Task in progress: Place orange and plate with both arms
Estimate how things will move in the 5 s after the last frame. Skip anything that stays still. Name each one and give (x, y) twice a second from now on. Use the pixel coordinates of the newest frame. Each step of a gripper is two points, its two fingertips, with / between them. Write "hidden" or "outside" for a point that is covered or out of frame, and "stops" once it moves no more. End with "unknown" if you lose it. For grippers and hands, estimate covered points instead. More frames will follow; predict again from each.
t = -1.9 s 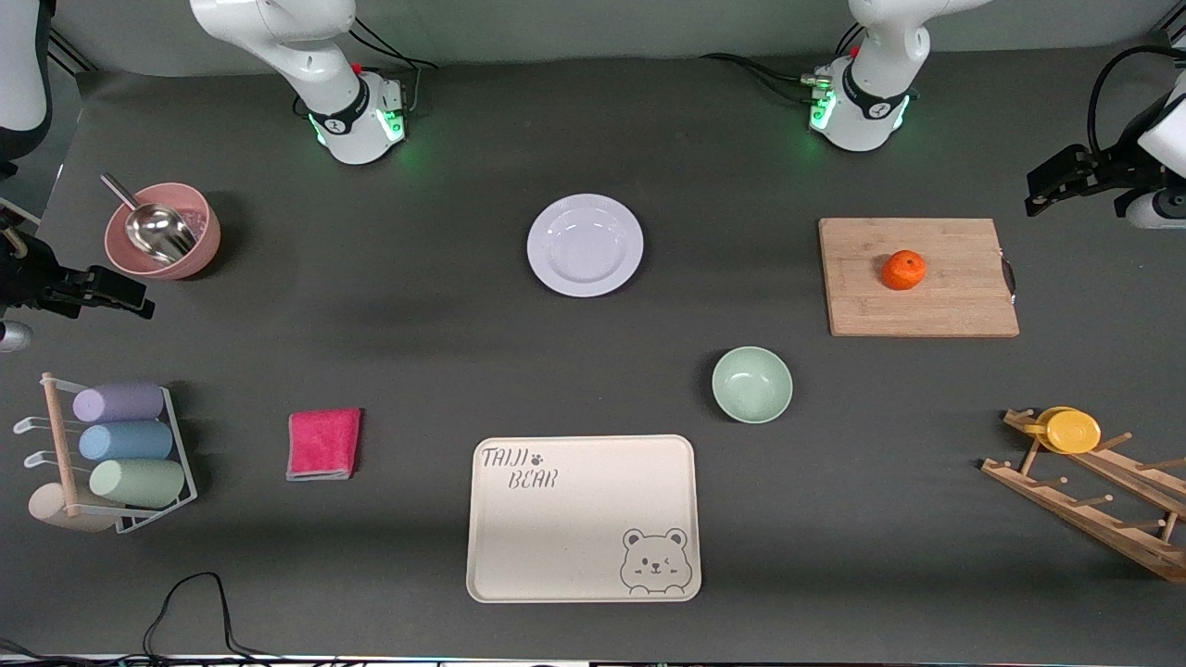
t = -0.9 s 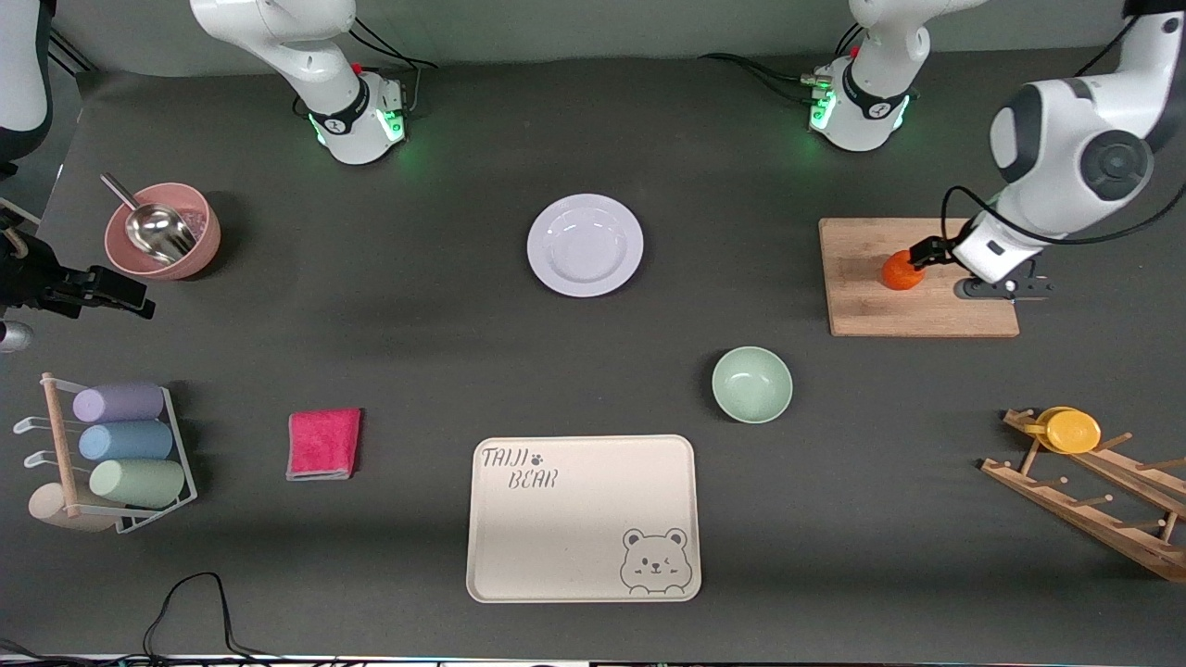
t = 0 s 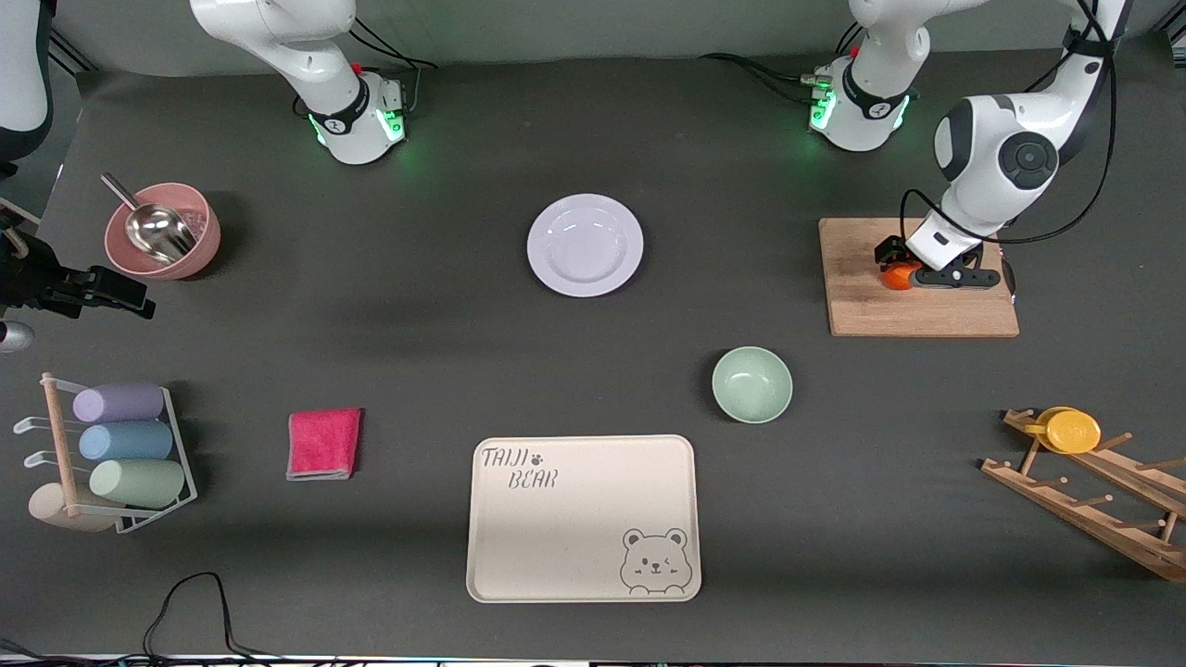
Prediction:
orange: (902, 271) (899, 272) (901, 272) (904, 276) (910, 278) (796, 242) (642, 221) (596, 242) (591, 248) stops
robot's left gripper: (884, 268)/(933, 270) (877, 269)/(926, 271) (880, 267)/(927, 270) (886, 271)/(921, 272) (896, 273)/(937, 277) (777, 230)/(823, 231) (611, 216)/(652, 211) (575, 242)/(609, 235) (568, 258)/(600, 251) (563, 252)/(597, 244) (572, 280)/(619, 272)

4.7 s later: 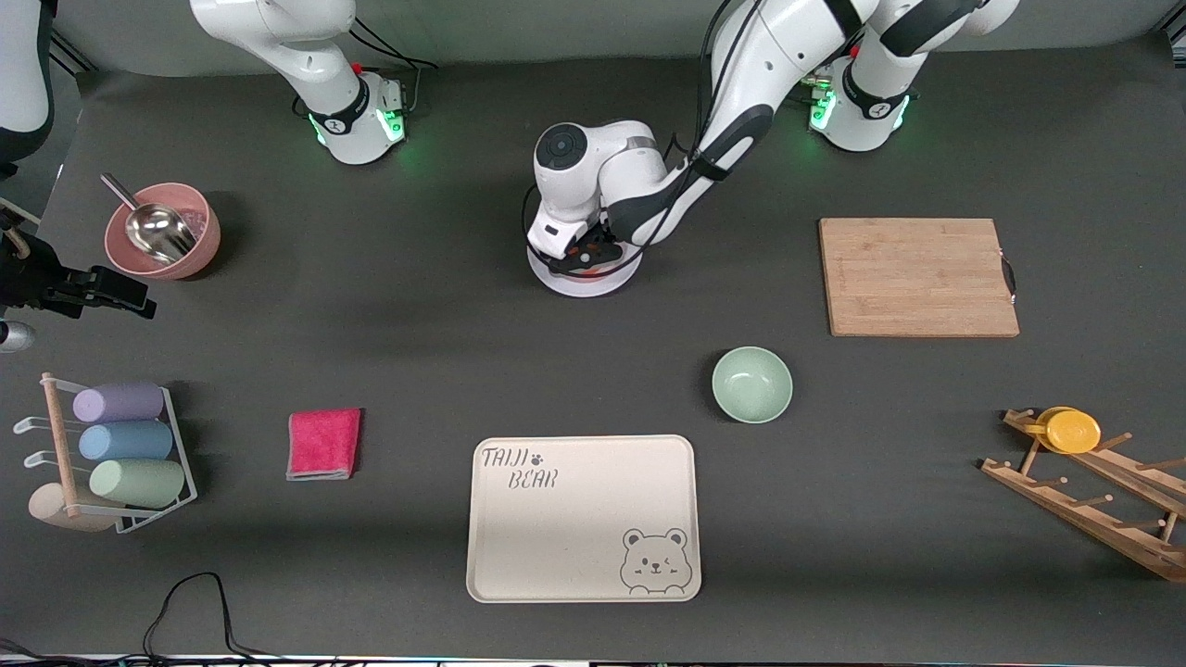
robot's left gripper: (559, 260)/(603, 249) (610, 310)/(663, 302) (763, 345)/(831, 336) (913, 311)/(993, 307) (988, 296)/(1072, 293) (1034, 288)/(1115, 286) (1035, 268)/(1115, 265) stops
robot's right gripper: (83, 311)/(150, 312) (83, 312)/(151, 312) (108, 313)/(175, 310) (215, 305)/(273, 301) (374, 288)/(418, 283) (456, 274)/(483, 265) (481, 282)/(498, 268) (509, 270)/(520, 249) (519, 257)/(525, 240) stops

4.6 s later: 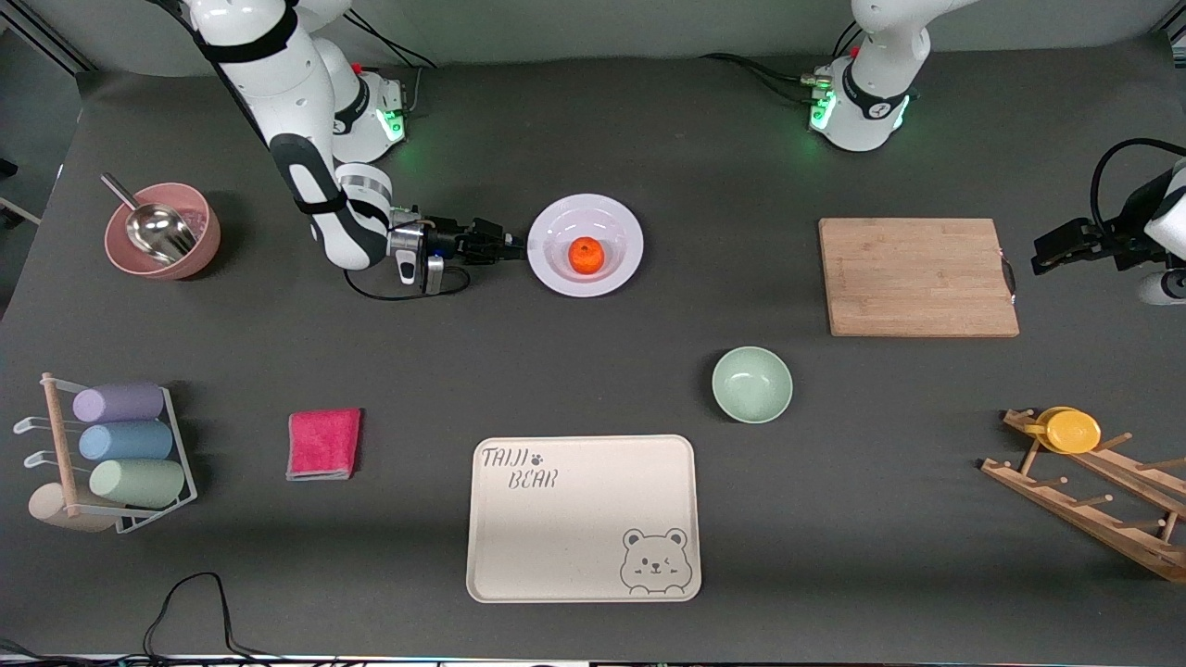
orange: (586, 256) (586, 256) (586, 256) (586, 259) (579, 273) (559, 313) (556, 380) (567, 467) (572, 508) stops
pale lavender plate: (586, 245) (586, 245) (586, 245) (586, 250) (580, 262) (560, 302) (556, 369) (566, 456) (571, 497) stops
robot's right gripper: (521, 251)/(525, 242) (523, 249)/(526, 240) (542, 242)/(545, 235) (543, 242)/(544, 242) (536, 254)/(536, 253) (512, 275)/(512, 274) (502, 359)/(502, 358) (513, 448)/(513, 448) (522, 483)/(523, 482) stops

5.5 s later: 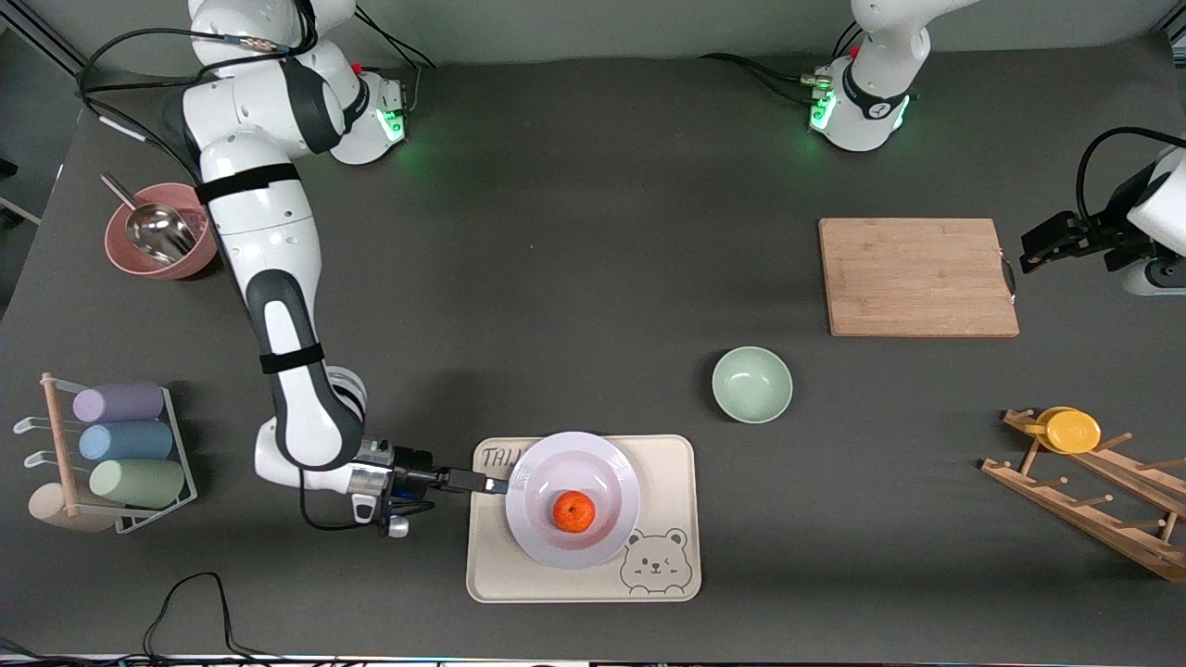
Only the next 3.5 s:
robot's left gripper: (1027, 266)/(1106, 264) (1032, 261)/(1112, 258) (1042, 249)/(1123, 246) (1044, 242)/(1126, 238) stops
robot's right gripper: (497, 488)/(507, 487) (416, 478)/(436, 479) (270, 404)/(313, 398) (116, 313)/(180, 310) (106, 299)/(171, 298) stops

